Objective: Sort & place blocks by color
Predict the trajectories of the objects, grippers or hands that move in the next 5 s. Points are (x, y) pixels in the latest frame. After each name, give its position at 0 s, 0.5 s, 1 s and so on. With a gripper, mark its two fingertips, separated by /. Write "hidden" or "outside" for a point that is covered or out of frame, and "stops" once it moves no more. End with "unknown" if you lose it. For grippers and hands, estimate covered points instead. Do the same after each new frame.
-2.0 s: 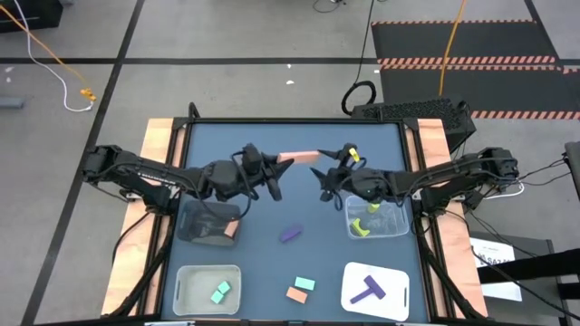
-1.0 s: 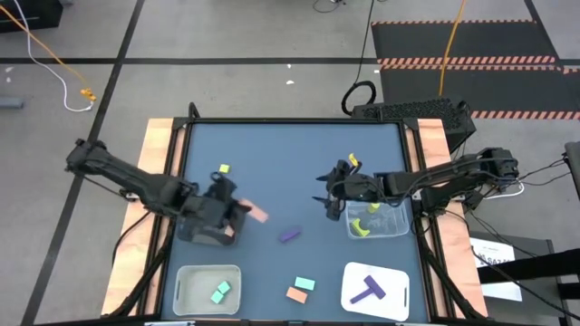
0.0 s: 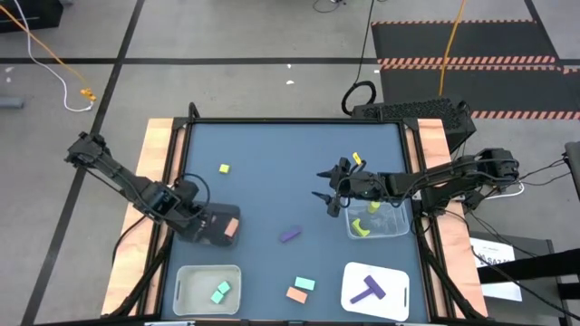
yellow cube: (224, 168) (224, 168) hidden hidden hidden hidden hidden (277, 163) (290, 181) (295, 184) (300, 186)
robot's left gripper: (193, 211)/(203, 215) (207, 189)/(217, 194) (215, 166)/(224, 170) (212, 164)/(224, 170) (218, 164)/(228, 169) (219, 168)/(227, 172) (236, 164)/(242, 166) (279, 161)/(281, 166) (291, 180)/(292, 187) (303, 185)/(304, 191) (303, 185)/(304, 190)
robot's right gripper: (311, 192)/(316, 176) (311, 192)/(316, 176) (311, 192)/(316, 176) (311, 192)/(316, 176) (311, 192)/(316, 176) (312, 193)/(317, 177) (312, 192)/(316, 176) (308, 188)/(313, 171) (305, 192)/(307, 174) (305, 199)/(306, 179) (300, 201)/(301, 181)

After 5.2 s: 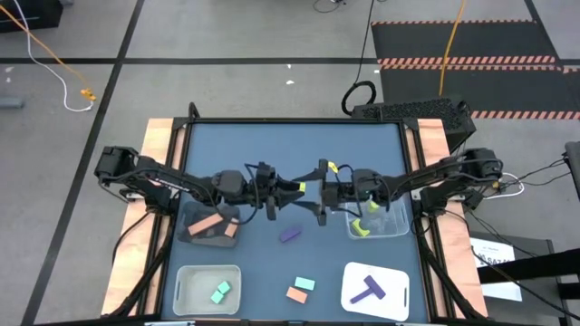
yellow cube: (302, 187) (302, 189) (302, 189) (308, 187) (330, 183) (362, 195) hidden hidden hidden hidden hidden
purple block: (290, 234) (290, 234) (290, 234) (290, 234) (290, 234) (290, 234) (290, 234) (290, 234) (290, 234) (291, 228) (293, 215)
robot's left gripper: (303, 186)/(304, 192) (303, 189)/(304, 195) (303, 188)/(304, 193) (302, 185)/(304, 193) (302, 183)/(304, 192) (298, 189)/(301, 198) (285, 202)/(289, 211) (289, 224)/(291, 237) (287, 228)/(290, 241) (289, 229)/(290, 234) (291, 196)/(294, 202)
robot's right gripper: (292, 202)/(292, 182) (290, 197)/(291, 182) (291, 199)/(292, 187) (294, 191)/(295, 183) (317, 184)/(319, 176) (355, 200)/(357, 195) (367, 224)/(371, 217) (368, 236)/(371, 225) (355, 240)/(356, 228) (348, 236)/(348, 223) (332, 212)/(334, 201)

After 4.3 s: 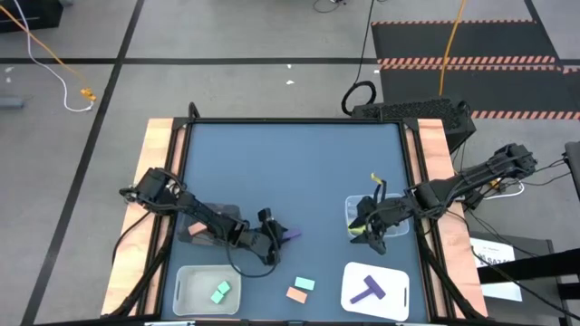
purple block: (290, 234) (292, 221) (294, 208) (295, 195) (294, 192) (294, 185) (295, 177) (297, 174) (302, 187) (307, 201) (336, 253)
robot's left gripper: (286, 230)/(288, 237) (295, 214)/(297, 219) (292, 189)/(295, 195) (294, 192)/(297, 198) (293, 190)/(296, 196) (291, 183)/(294, 189) (290, 182)/(295, 189) (279, 170)/(290, 181) stops
robot's right gripper: (351, 241)/(350, 229) (339, 222)/(341, 210) (328, 195)/(329, 186) (308, 191)/(311, 183) (293, 191)/(295, 184) (293, 189)/(294, 187) (294, 184)/(294, 183) (297, 169)/(298, 168) (310, 164)/(310, 162) (309, 201)/(309, 199) (329, 254)/(328, 253)

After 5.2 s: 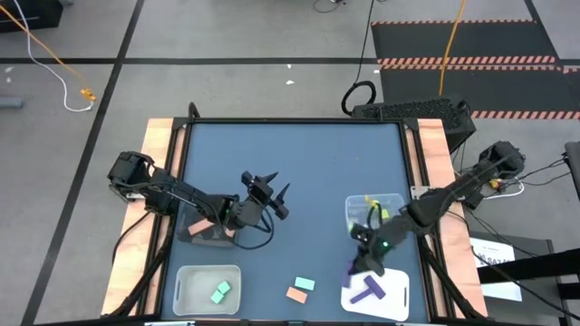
short orange block: (296, 294) (296, 294) (296, 294) (296, 294) (296, 294) (296, 294) (297, 294) (297, 293) (298, 270) (284, 212) (274, 158)
robot's left gripper: (279, 173)/(290, 183) (278, 167)/(289, 176) (298, 207)/(300, 221) (294, 238)/(292, 253) (292, 245)/(290, 259) (292, 265)/(289, 279) (296, 285)/(291, 300) (294, 287)/(291, 295) (296, 288)/(293, 296) (280, 209)/(284, 216) (265, 157)/(272, 162)
robot's right gripper: (347, 272)/(346, 271) (378, 287)/(379, 286) (375, 300)/(374, 294) (345, 268)/(339, 256) (326, 251)/(323, 236) (327, 256)/(323, 241) (327, 256)/(323, 241) (327, 256)/(323, 241) (327, 256)/(323, 241) (330, 256)/(326, 241) (326, 250)/(323, 234)

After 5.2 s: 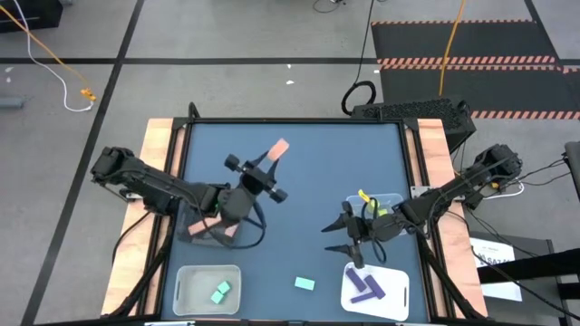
short orange block: (277, 149) (286, 187) (232, 211) (213, 217) hidden (225, 241) (225, 241) (225, 241) hidden hidden hidden
mint green rectangular block: (304, 283) (304, 283) (304, 283) (304, 283) (304, 283) (304, 283) (304, 283) (304, 283) (308, 277) (308, 278) (291, 206)
robot's left gripper: (269, 152)/(276, 157) (281, 184)/(285, 191) (228, 210)/(233, 215) (201, 218)/(209, 223) (209, 215)/(221, 224) (276, 240)/(276, 258) (299, 268)/(297, 284) (304, 275)/(300, 291) (302, 271)/(301, 278) (303, 273)/(302, 280) (285, 206)/(289, 213)
robot's right gripper: (325, 248)/(322, 232) (321, 240)/(320, 224) (319, 236)/(317, 220) (313, 237)/(312, 222) (313, 237)/(311, 222) (313, 237)/(312, 222) (314, 238)/(314, 223) (315, 238)/(314, 223) (315, 238)/(315, 223) (317, 237)/(317, 223) (318, 230)/(320, 217)

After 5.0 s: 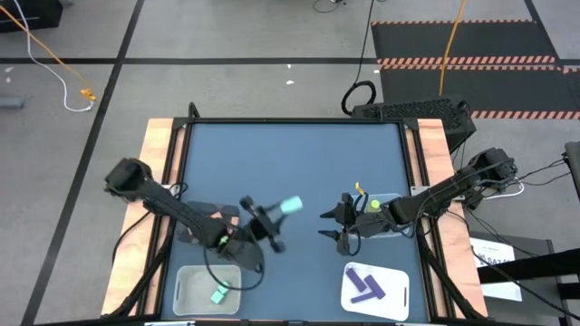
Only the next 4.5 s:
mint green rectangular block: (291, 206) (285, 169) (294, 214) (268, 273) (220, 292) (201, 287) stops
robot's left gripper: (285, 206)/(289, 213) (273, 165)/(280, 170) (300, 202)/(304, 209) (264, 269)/(265, 276) (216, 309)/(216, 317) (199, 284)/(202, 291) (197, 278)/(202, 292) (212, 260)/(217, 274) (229, 186)/(237, 201) (206, 150)/(218, 161)
robot's right gripper: (318, 230)/(320, 217) (318, 231)/(320, 217) (318, 231)/(320, 217) (319, 231)/(322, 218) (320, 235)/(322, 222) (320, 235)/(322, 222) (320, 235)/(321, 222) (328, 228)/(328, 212) (333, 202)/(335, 188) (338, 195)/(341, 182)

